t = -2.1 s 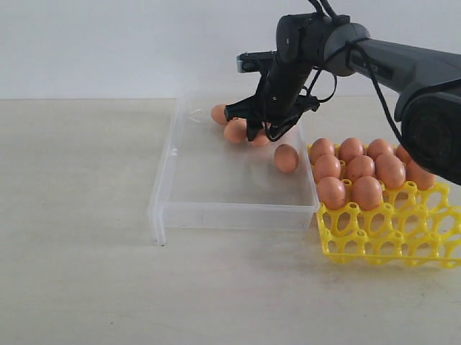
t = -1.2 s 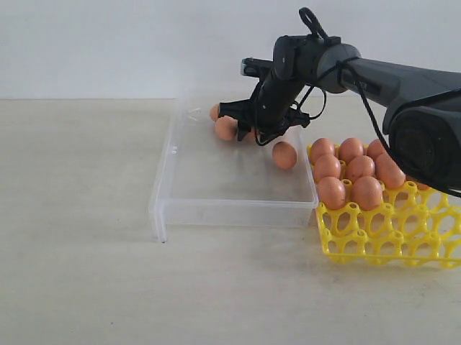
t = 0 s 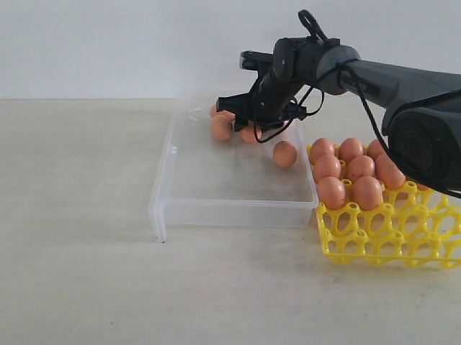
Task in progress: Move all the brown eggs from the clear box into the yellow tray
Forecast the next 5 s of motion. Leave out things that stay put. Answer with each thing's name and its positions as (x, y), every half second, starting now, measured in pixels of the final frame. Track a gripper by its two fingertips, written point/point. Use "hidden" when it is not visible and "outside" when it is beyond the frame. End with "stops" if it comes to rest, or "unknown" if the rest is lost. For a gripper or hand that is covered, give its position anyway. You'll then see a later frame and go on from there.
brown egg: (251, 133) (251, 132) (252, 79) (287, 22) (352, 84) (418, 146) (397, 200) (393, 188) (401, 183) (398, 187) (395, 191)
brown egg: (221, 127) (222, 127) (223, 126) (225, 124) (248, 129) (271, 133) (278, 134) stops
robot's right gripper: (239, 127)/(259, 129) (239, 126)/(259, 126) (241, 71)/(263, 71) (273, 11)/(299, 9) (393, 58)/(415, 65) (430, 117)/(441, 121) (375, 190)/(389, 185) (376, 182)/(392, 175) (386, 174)/(405, 168) (380, 178)/(398, 174) (379, 178)/(399, 174)

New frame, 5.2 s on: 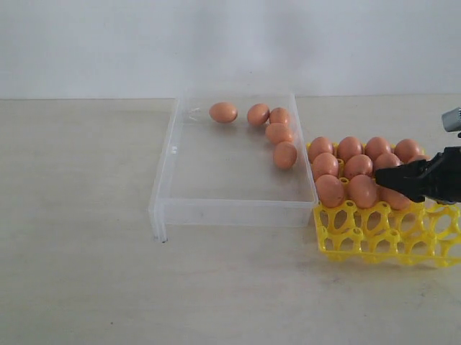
brown egg: (285, 155) (285, 155) (285, 155) (285, 155) (285, 155) (285, 155) (285, 155) (281, 153) (279, 150) (266, 110) (261, 64)
robot's right gripper: (377, 175)/(396, 171) (362, 112)/(363, 112) (270, 90)/(270, 90) (235, 122)/(260, 116) (259, 140)/(286, 137) (261, 129)/(288, 127) (265, 148)/(291, 147) (269, 155)/(294, 154) (268, 152)/(291, 151) (255, 110)/(278, 109) (241, 71)/(266, 72)

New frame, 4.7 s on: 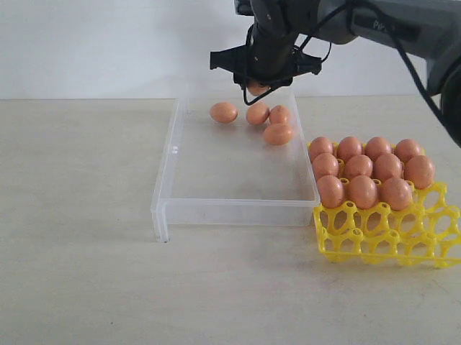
brown egg: (258, 84) (263, 51) (363, 101) (424, 145) (425, 180) (426, 185) (428, 185) stops
robot's right gripper: (248, 84)/(272, 85) (249, 56)/(275, 61) (412, 76)/(423, 84) (417, 168)/(434, 166) (417, 192)/(434, 185) (415, 192)/(432, 187) (413, 187)/(437, 184) (422, 130)/(446, 130) (269, 94)/(270, 93) (250, 127)/(250, 127) (254, 119)/(260, 118)

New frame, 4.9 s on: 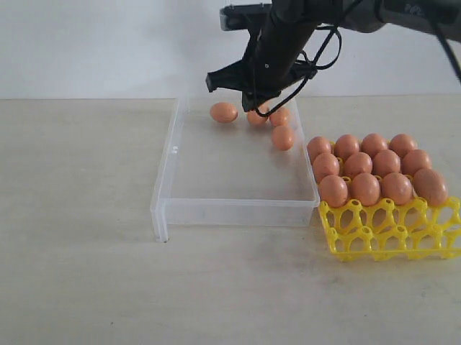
brown egg: (282, 138) (282, 138) (281, 138) (279, 138) (257, 119) (269, 88) (341, 94) (381, 143) (360, 191) (351, 198) (336, 208)
robot's right gripper: (249, 108)/(250, 108) (253, 114)/(278, 108) (265, 137)/(289, 130) (267, 142)/(288, 138) (244, 127)/(266, 123) (240, 132)/(265, 126) (375, 129)/(403, 134) (377, 143)/(387, 145) (352, 213)/(361, 201) (329, 223)/(339, 207) (328, 223)/(338, 207)

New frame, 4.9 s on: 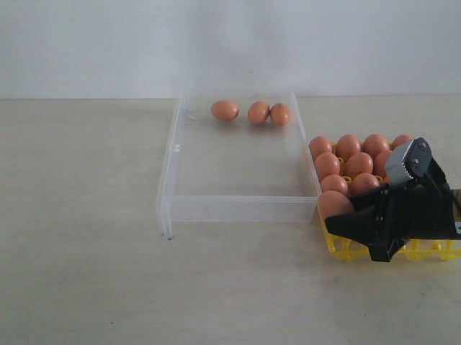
brown egg: (336, 208) (337, 210) (338, 211) (339, 214) (341, 215) stops
brown egg: (259, 112) (259, 112) (259, 112) (259, 112) (259, 112) (259, 112) (259, 112) (259, 112) hidden (267, 155) (277, 184)
brown egg: (225, 110) (226, 112) (226, 113) (225, 113) (226, 113) (226, 113) (225, 113) hidden (225, 121) hidden (221, 133)
brown egg: (280, 114) (280, 114) (280, 114) (280, 114) (280, 114) (280, 114) (280, 114) (282, 118) (287, 131) (287, 137) (286, 137)
clear plastic box: (240, 158) (240, 158) (240, 158) (240, 158) (240, 158) (240, 158) (240, 158) (239, 164) (236, 179) (233, 184) (233, 184)
robot's right gripper: (327, 223)/(338, 207) (328, 223)/(339, 208) (326, 224)/(341, 207) (330, 212)/(346, 195) (353, 124)/(354, 123) (294, 127)/(294, 127) (309, 128)/(309, 128) (241, 168)/(241, 168) (255, 219)/(255, 219) (213, 138)/(235, 116) (292, 167)/(316, 145)

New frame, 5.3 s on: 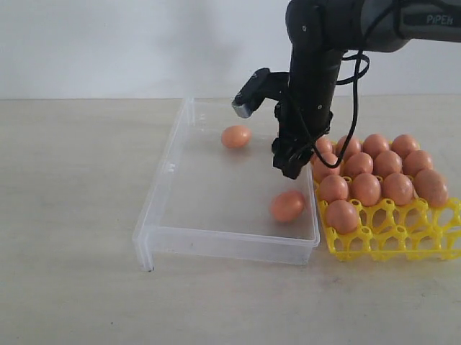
brown egg: (287, 206) (289, 209) (292, 213) (296, 217) (299, 211) (311, 179) (324, 148) (400, 168) (412, 199) (410, 199) (390, 191)
brown egg: (236, 137) (232, 146) (230, 145) (253, 143) (267, 138) (264, 135) (261, 132) stops
clear plastic box: (233, 184) (233, 184) (237, 185) (242, 187) stops
robot's right gripper: (289, 174)/(303, 148) (269, 191)/(271, 164) (271, 217)/(292, 198) (275, 224)/(291, 213) (269, 212)/(286, 201) (248, 171)/(267, 163) (263, 118)/(286, 114) (391, 157)/(419, 151) (386, 179)/(412, 168) (379, 180)/(404, 171) (362, 181)/(386, 171)

